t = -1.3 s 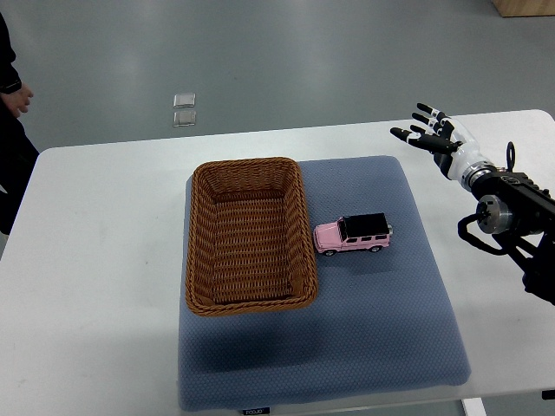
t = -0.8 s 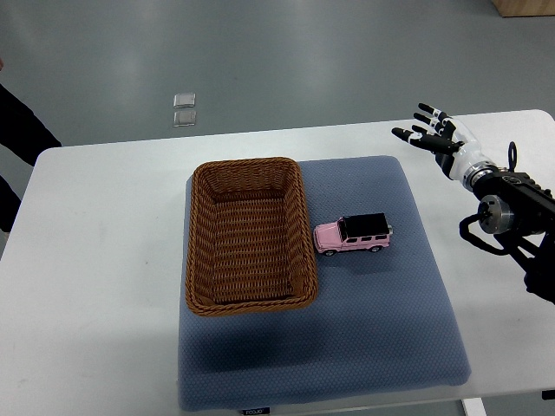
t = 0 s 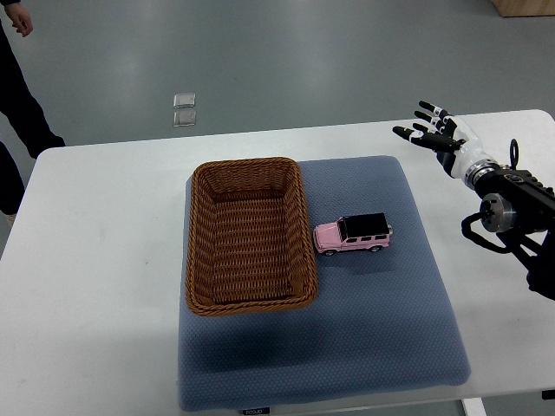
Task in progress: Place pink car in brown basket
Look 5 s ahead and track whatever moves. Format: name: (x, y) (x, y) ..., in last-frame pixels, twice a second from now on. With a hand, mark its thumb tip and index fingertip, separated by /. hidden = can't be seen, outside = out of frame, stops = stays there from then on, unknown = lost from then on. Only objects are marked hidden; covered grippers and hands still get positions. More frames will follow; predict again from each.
pink toy car: (353, 234) (353, 234) (353, 234) (353, 234) (353, 234) (354, 235) (362, 204) (355, 147) (292, 159) (255, 203) (249, 224)
right robot hand: (394, 129)/(420, 103) (388, 128)/(414, 97) (378, 144)/(390, 97) (376, 193)/(357, 139) (377, 231)/(344, 179) (376, 248)/(347, 203) (384, 216)/(364, 184) (376, 160)/(360, 125) (316, 171)/(298, 135) (279, 211)/(259, 175) (291, 202)/(269, 154)
human hand on the left: (15, 26)/(23, 36) outside outside outside outside (39, 31)/(49, 41) (37, 38)/(43, 45) (30, 39)/(37, 45) (32, 37)/(38, 44) (22, 42)/(28, 48) (2, 50)/(7, 56)

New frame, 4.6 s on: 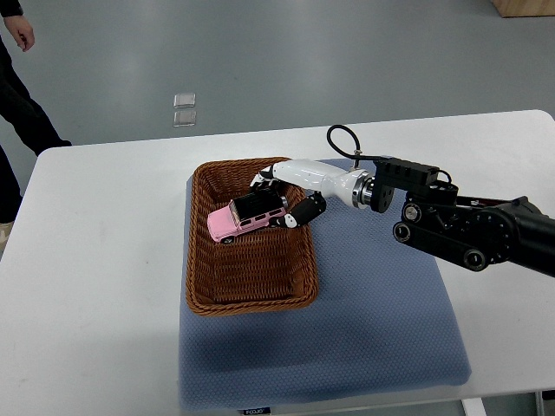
right robot hand: (271, 223)/(251, 186) (301, 181)/(289, 132) (338, 110)/(360, 57) (372, 123)/(402, 94) (379, 129)/(410, 103) (379, 131)/(409, 106) (380, 129)/(410, 104) (383, 124)/(413, 100) stops

